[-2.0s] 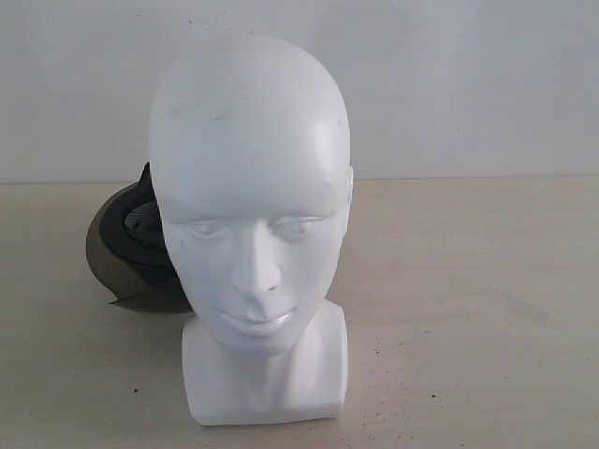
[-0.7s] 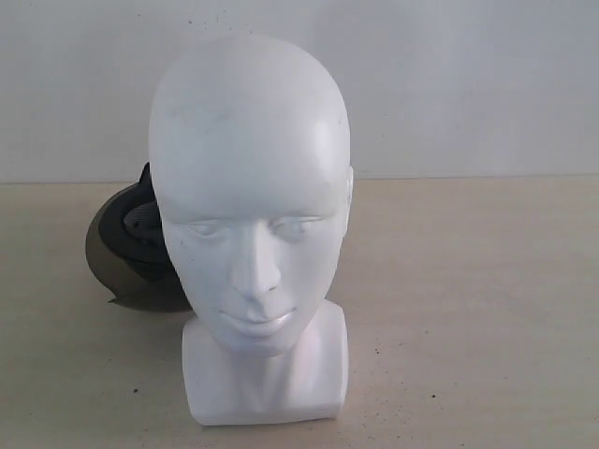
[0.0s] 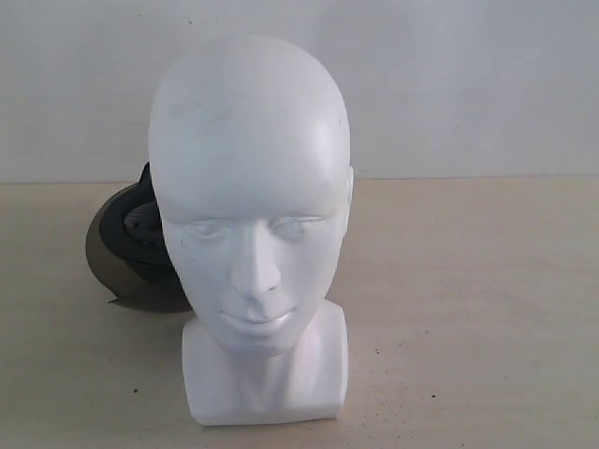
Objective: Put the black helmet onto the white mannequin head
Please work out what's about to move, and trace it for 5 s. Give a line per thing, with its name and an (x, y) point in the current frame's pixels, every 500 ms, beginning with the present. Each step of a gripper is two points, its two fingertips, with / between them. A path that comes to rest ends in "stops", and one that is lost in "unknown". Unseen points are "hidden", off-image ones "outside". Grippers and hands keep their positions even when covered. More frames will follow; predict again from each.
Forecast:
black helmet with tinted visor: (176, 238) (176, 238) (176, 238) (176, 238) (176, 238) (176, 238) (176, 238) (176, 238) (172, 236) (148, 229) (104, 230)
black robot gripper: outside outside outside outside outside (67, 254)/(60, 276) (150, 224)/(154, 264) (165, 224)/(168, 262) (171, 238)/(171, 266) (160, 252)/(158, 272) (126, 253)/(123, 275)

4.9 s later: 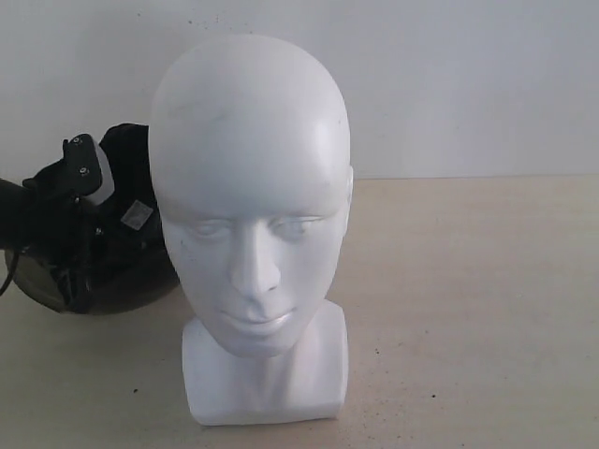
black helmet with tinted visor: (110, 224) (79, 255) (54, 303) (38, 333) (40, 336) (40, 347) (41, 355) stops
black robot gripper: (136, 248)/(133, 269) (87, 278)/(83, 299) (35, 329)/(31, 349) (2, 362)/(0, 381) (14, 361)/(11, 386) (19, 373)/(13, 405) (15, 342)/(41, 385) (42, 294)/(69, 335) outside outside outside

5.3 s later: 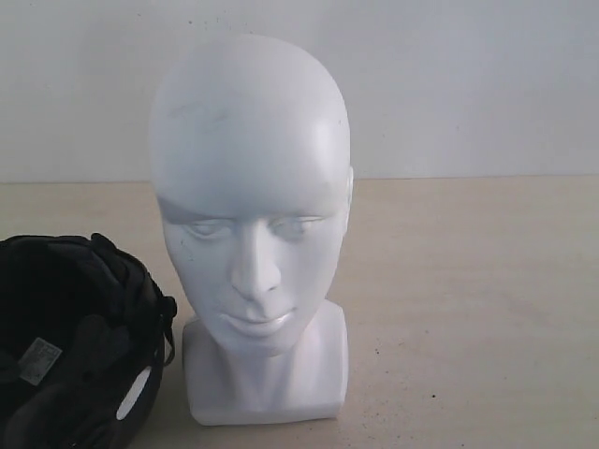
black helmet with tinted visor: (41, 355) (41, 355) (41, 355) (41, 355) (41, 355) (41, 355) (41, 355) (41, 355) (38, 349) (31, 346) (9, 347)
black robot gripper: outside outside outside outside outside (0, 374)/(5, 426) (39, 379)/(50, 422) (74, 379)/(83, 413) (89, 371)/(96, 397) (73, 360)/(80, 383) (28, 356)/(35, 379)

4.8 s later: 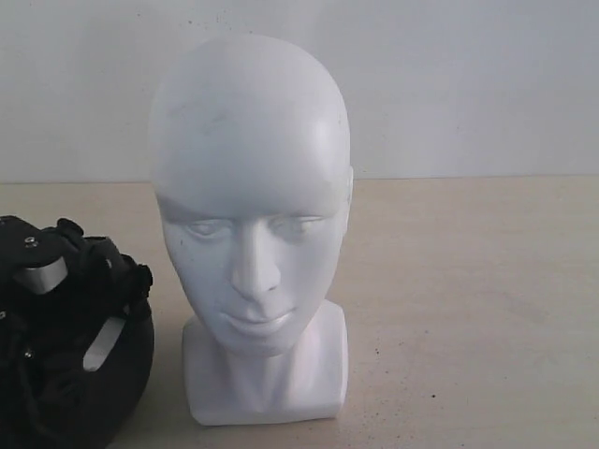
black helmet with tinted visor: (26, 344) (2, 348) hidden hidden hidden (0, 84) hidden (10, 26) (86, 8) (161, 0) (233, 0)
black robot gripper: (61, 354)/(67, 376) (14, 357)/(21, 380) outside outside outside outside outside outside outside outside outside

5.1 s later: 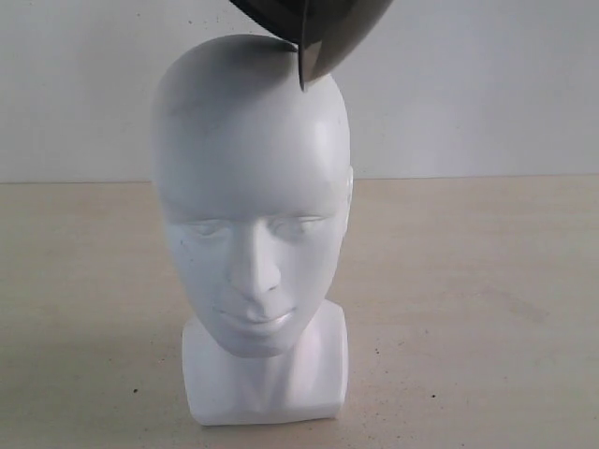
black helmet with tinted visor: (253, 0) (305, 0) (349, 0) (365, 0) (314, 0) (278, 3) (261, 12) (259, 23) (252, 30) (260, 48) (258, 57)
black robot gripper: outside outside outside (234, 0)/(239, 0) (178, 0)/(183, 0) (147, 0)/(153, 0) (133, 0)/(141, 0) (128, 0)/(138, 0) (117, 0)/(126, 1) (117, 0)/(126, 4) (112, 0)/(120, 8)

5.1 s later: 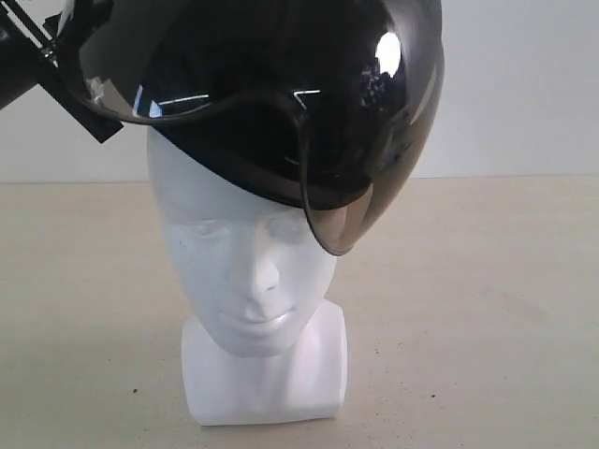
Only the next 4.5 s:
black helmet with tinted visor: (257, 58) (260, 73) (255, 75) (250, 79) (244, 95) (245, 116) (248, 139) (248, 149) stops
black robot gripper: (110, 0)/(118, 9) (110, 0)/(120, 19) (105, 0)/(114, 25) (100, 0)/(109, 30) (98, 0)/(107, 53) (105, 22)/(112, 85) (113, 51)/(120, 118) (105, 100)/(108, 155) (53, 164)/(57, 199) (0, 157)/(8, 196)

